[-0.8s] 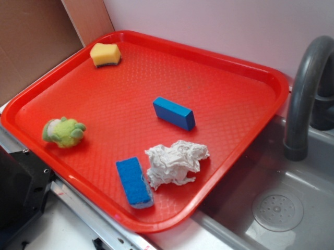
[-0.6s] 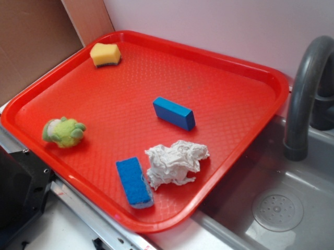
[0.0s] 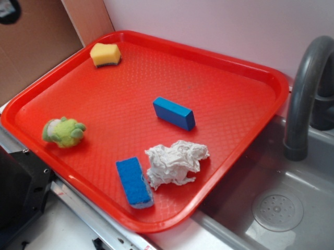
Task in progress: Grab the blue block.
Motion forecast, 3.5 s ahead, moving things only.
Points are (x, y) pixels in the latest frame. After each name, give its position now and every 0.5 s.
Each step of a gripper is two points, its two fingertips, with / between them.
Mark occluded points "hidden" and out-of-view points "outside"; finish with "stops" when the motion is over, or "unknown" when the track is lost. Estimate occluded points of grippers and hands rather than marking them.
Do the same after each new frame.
blue rectangular block: (174, 114) (174, 114) (174, 114) (174, 114) (174, 114) (174, 114) (172, 116) (145, 60)
robot's right gripper: outside/(26, 9) (129, 14)/(117, 38) (178, 42)/(145, 67) (189, 65)/(158, 91) (196, 99)/(168, 123) (192, 114)/(172, 132) (185, 114)/(173, 127) (145, 41)/(141, 55)

